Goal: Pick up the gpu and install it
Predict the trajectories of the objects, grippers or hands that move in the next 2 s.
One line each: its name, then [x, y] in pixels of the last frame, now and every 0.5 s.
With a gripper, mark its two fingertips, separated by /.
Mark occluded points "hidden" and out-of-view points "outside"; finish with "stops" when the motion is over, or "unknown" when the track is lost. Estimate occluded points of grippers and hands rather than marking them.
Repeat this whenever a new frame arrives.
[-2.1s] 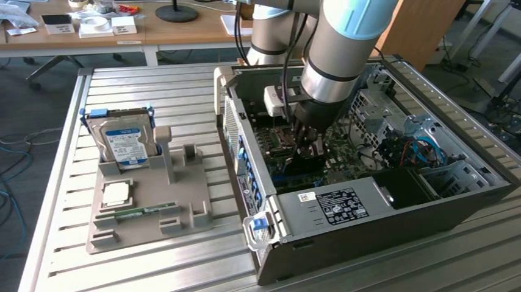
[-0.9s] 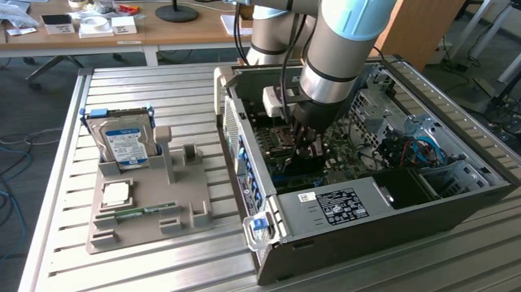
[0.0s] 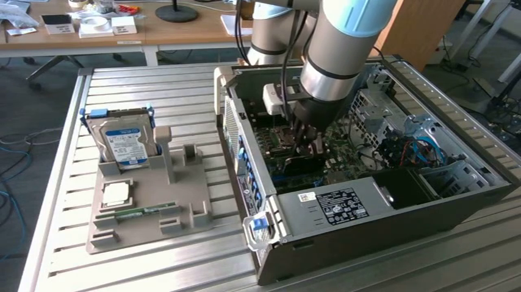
gripper: [296, 153]/[296, 154] [297, 150]/[297, 150] [298, 146]/[298, 146] [299, 142]/[299, 142] [300, 139]/[300, 140]

